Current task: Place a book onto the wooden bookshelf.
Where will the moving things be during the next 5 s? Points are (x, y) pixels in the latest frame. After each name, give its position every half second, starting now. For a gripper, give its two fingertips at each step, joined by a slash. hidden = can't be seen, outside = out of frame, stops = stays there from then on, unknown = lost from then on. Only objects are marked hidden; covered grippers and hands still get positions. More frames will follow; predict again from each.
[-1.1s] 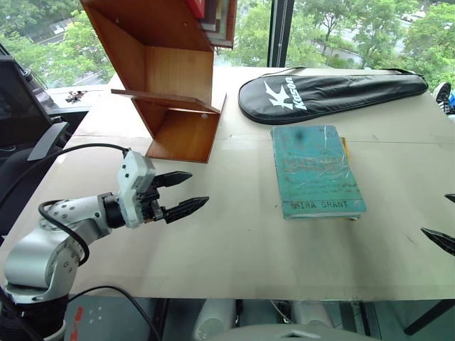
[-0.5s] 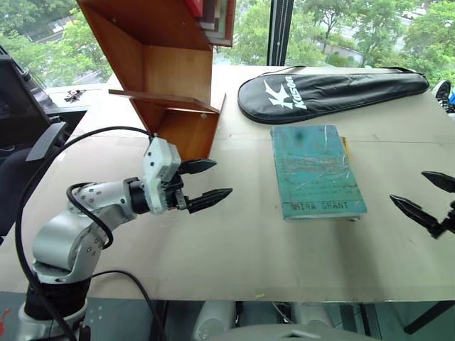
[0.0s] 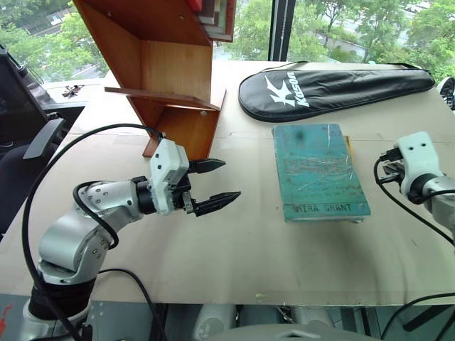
teal hardcover book: (318, 172) (316, 172) (306, 173) (306, 175) (300, 173) (299, 174) (295, 150) (310, 59) (208, 75) (168, 82) (160, 86)
left gripper: (226, 163)/(241, 193) (225, 166)/(240, 195) (220, 168)/(235, 198) (220, 177)/(235, 193) (250, 185)/(259, 170) (275, 182)/(283, 169) (267, 159)/(271, 155) (270, 82)/(276, 83) (222, 78)/(225, 88) (198, 73)/(203, 91) (180, 78)/(194, 115)
right gripper: (383, 168)/(378, 181) (369, 164)/(363, 178) (343, 167)/(339, 182) (380, 170)/(365, 182) (400, 190)/(375, 227) (394, 199)/(366, 235) (393, 190)/(366, 226) (401, 160)/(375, 196) (391, 126)/(368, 166) (384, 102)/(360, 145) (388, 109)/(366, 147)

